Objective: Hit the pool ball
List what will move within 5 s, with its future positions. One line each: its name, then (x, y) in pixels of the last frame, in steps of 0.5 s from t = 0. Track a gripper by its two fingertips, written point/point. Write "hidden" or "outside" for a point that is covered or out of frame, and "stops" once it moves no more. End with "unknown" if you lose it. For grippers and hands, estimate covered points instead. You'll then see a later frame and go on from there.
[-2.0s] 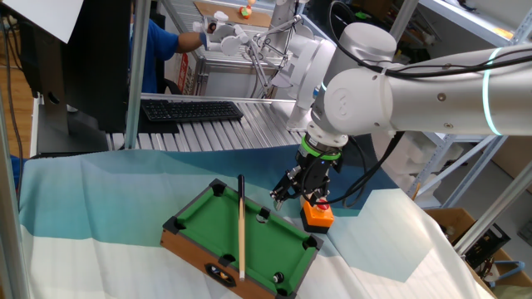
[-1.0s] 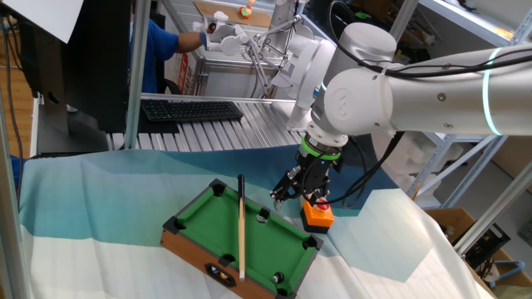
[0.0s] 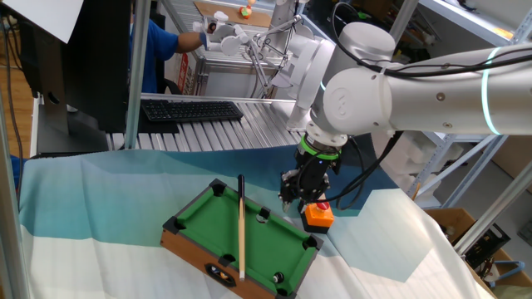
gripper: (282, 210)/(301, 210) (290, 211)/(292, 211) (290, 211)/(292, 211) (290, 211)/(292, 211) (290, 211)/(292, 211) (290, 211)/(292, 211) (296, 227)/(296, 227) (289, 225)/(289, 225) (271, 213)/(271, 213) (265, 201)/(265, 201) (260, 193)/(260, 193)

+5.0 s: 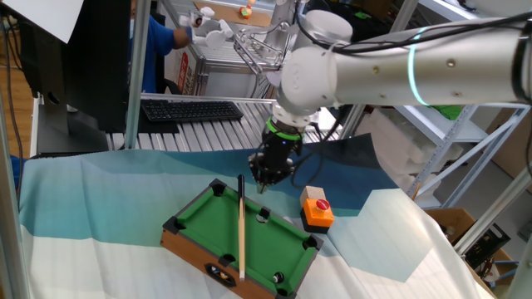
gripper: (256, 191)/(256, 191) (252, 191)/(252, 191) (252, 191)/(252, 191) (251, 191)/(251, 191) (252, 192)/(252, 192) (252, 192)/(252, 192) (252, 192)/(252, 192) (253, 192)/(253, 192) (247, 185)/(247, 185) (238, 184)/(238, 184) (233, 185)/(239, 188)

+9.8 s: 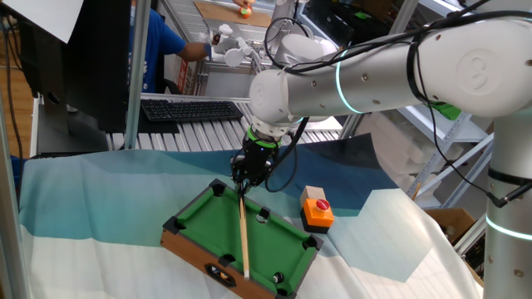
wooden pool cue: (244, 226) (244, 224) (247, 218) (248, 212) (249, 205) (249, 198) stops
gripper: (237, 191)/(242, 192) (238, 188)/(244, 189) (239, 183)/(244, 184) (238, 174)/(244, 175) (237, 166)/(242, 167) (235, 160)/(239, 160) (225, 154)/(230, 154) stops

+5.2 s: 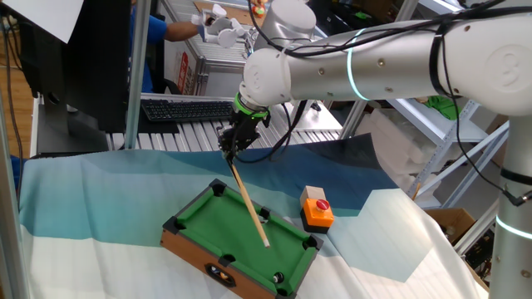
wooden pool cue: (248, 199) (250, 202) (251, 203) (251, 207) stops
gripper: (224, 157)/(229, 156) (229, 159)/(234, 158) (230, 161)/(235, 161) (231, 166)/(236, 165) (229, 170)/(233, 169) stops

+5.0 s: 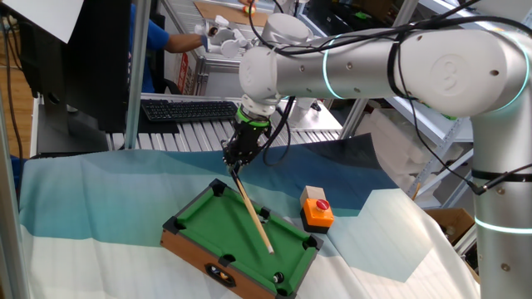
wooden pool cue: (252, 208) (253, 210) (254, 211) (256, 216) stops
gripper: (230, 172)/(234, 171) (231, 171)/(235, 171) (232, 174)/(237, 174) (234, 176)/(239, 176) (235, 178)/(240, 177) stops

